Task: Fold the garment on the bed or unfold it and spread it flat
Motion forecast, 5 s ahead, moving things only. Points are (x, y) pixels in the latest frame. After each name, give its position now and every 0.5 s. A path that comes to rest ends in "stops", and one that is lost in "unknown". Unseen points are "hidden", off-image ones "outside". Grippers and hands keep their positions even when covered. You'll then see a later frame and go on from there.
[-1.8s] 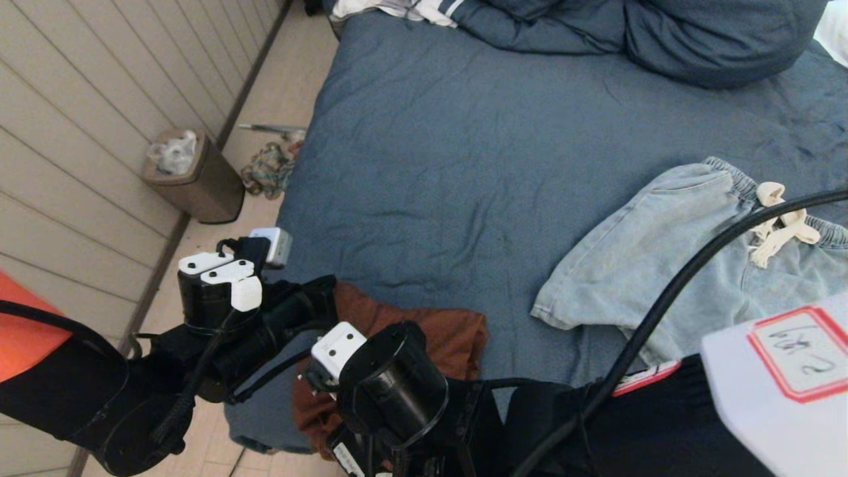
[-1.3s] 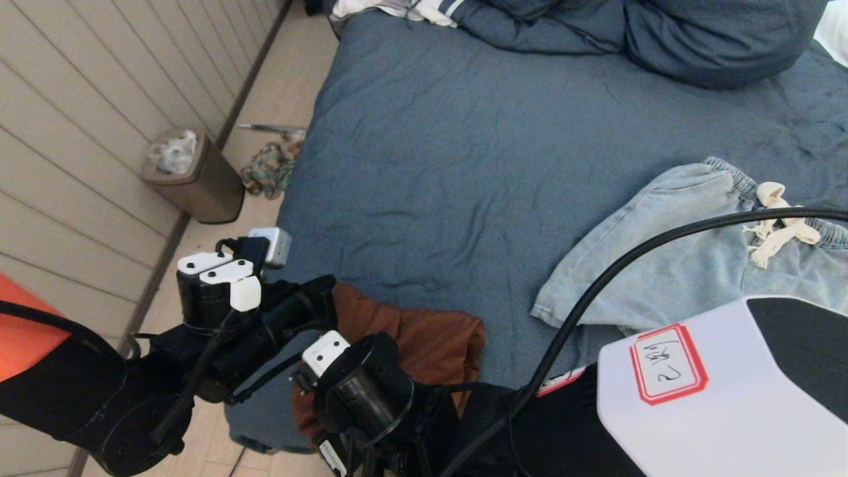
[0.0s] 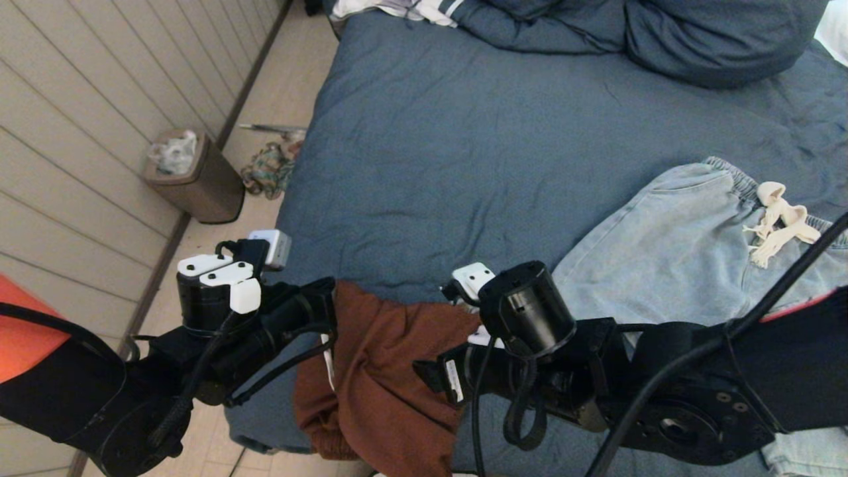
brown shorts: (390, 380) (389, 380) (388, 380) (387, 378) (391, 372) (406, 340) (428, 291) (432, 282) stops
robot's left gripper: (320, 288) (321, 292) (322, 295) (324, 299) (324, 299) (325, 297) (325, 297) (325, 297) (325, 298) (339, 303) (409, 273)
robot's right gripper: (458, 354) (495, 384) (461, 381) (460, 379) (455, 364) (454, 306) (476, 248) (478, 246) (495, 231) (561, 255) (611, 279)

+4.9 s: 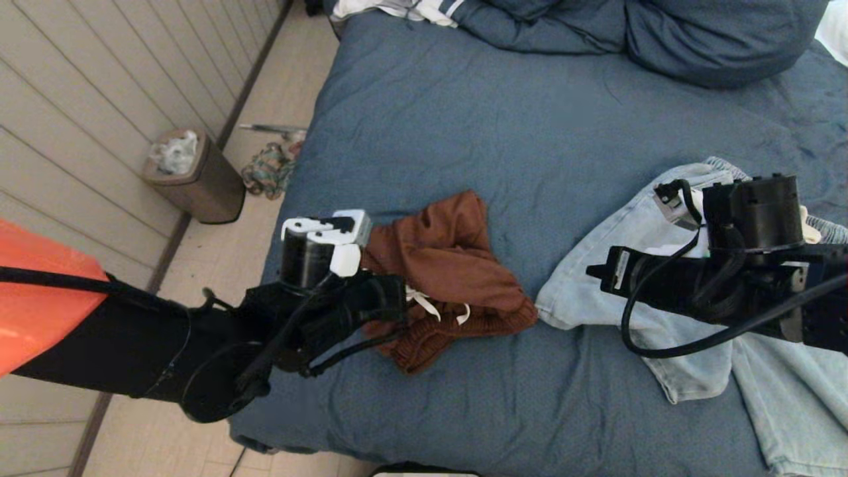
robot's left gripper: (387, 281) (458, 267) (474, 301) (475, 316) (446, 282) (435, 271) (392, 261) (383, 285) (392, 285) (376, 271) (365, 288)
robot's right gripper: (605, 276) (613, 290) (611, 297) (609, 301) (606, 304) (603, 308) (601, 311) (572, 310) (493, 280) (457, 306) (437, 304)

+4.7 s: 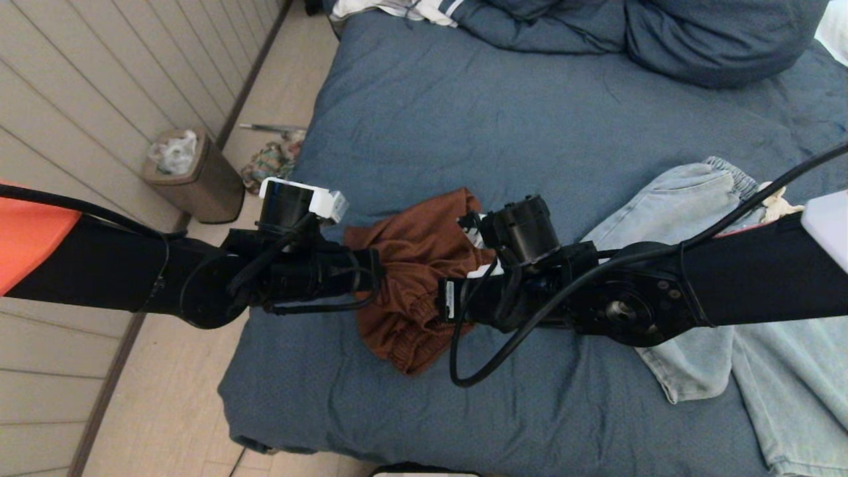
robot's left gripper: (370, 272) (365, 294) (361, 304) (339, 328) (371, 281) (427, 294) (424, 324) (422, 305) (415, 283) (435, 307) (421, 331)
robot's right gripper: (450, 303) (429, 312) (428, 318) (427, 316) (445, 268) (449, 235) (445, 246) (446, 251) (446, 248) (448, 240) (456, 235)

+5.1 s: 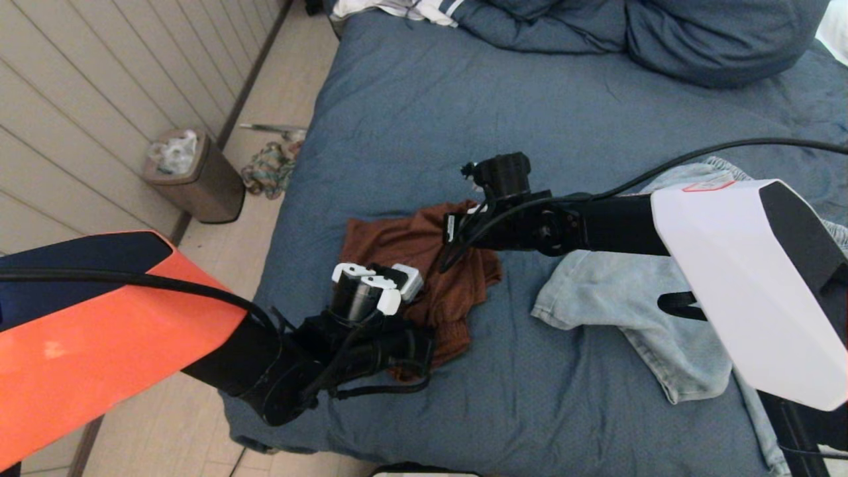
robot's left gripper: (418, 336) (418, 359) (425, 352) (373, 327) (367, 343) (373, 361) (376, 365) (377, 370) (377, 372) (384, 363) (395, 369)
robot's right gripper: (460, 231) (473, 217) (484, 187) (558, 197) (595, 201) (594, 202) (617, 224) (586, 271) (586, 250) (630, 191) (670, 169)

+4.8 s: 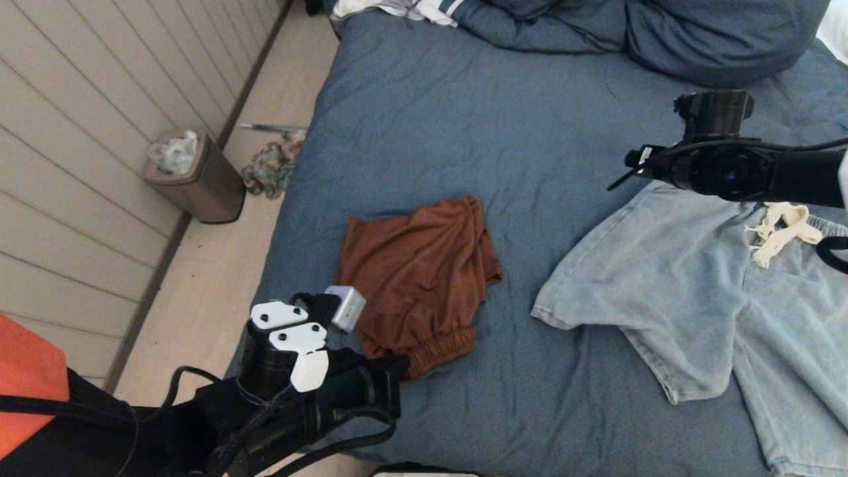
light blue denim shorts: (726, 299) (726, 299) (726, 299) (725, 299) (717, 295) (687, 286) (678, 283) (672, 281) stops
robot's left gripper: (393, 365) (392, 364) (388, 352) (388, 352) (388, 353) (387, 352) (387, 352) (384, 354) (372, 342) (373, 344) (377, 352)
robot's right gripper: (662, 168) (676, 177) (668, 190) (659, 193) (624, 175) (546, 159) (521, 167) (535, 165) (586, 242) (616, 296) (604, 308)

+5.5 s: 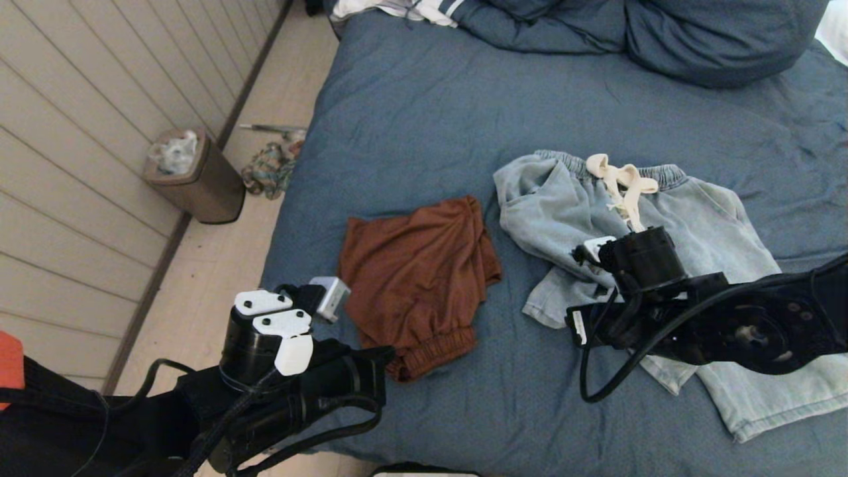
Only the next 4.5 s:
light blue denim shorts: (672, 281) (672, 281) (673, 281) (680, 278) (690, 274) (707, 277) (713, 282) (717, 289) stops
robot's right gripper: (595, 318) (574, 319) (568, 319) (593, 313) (740, 260) (838, 261) outside outside outside outside

